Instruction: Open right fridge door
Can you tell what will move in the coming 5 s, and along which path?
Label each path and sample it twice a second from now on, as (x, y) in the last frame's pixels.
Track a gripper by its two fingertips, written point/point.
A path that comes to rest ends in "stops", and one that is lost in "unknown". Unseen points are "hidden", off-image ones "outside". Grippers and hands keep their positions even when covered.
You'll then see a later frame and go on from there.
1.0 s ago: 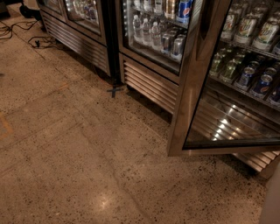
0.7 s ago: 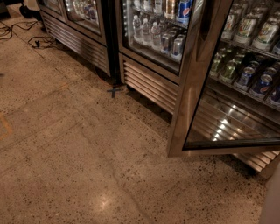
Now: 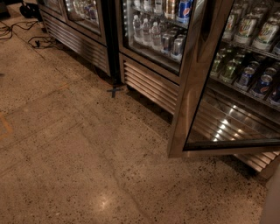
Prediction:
steel-framed glass fridge door: (231, 83) (230, 81) (229, 80) (229, 79) (229, 78) (228, 77) (230, 80) (231, 82) (230, 81) (230, 81) (231, 83)
yellow two-finger gripper: outside outside outside outside outside (258, 13)/(259, 24) (247, 28)/(254, 39) (233, 42)/(242, 48) (214, 42)/(216, 48) (208, 46)/(209, 52) (204, 56)/(206, 62)

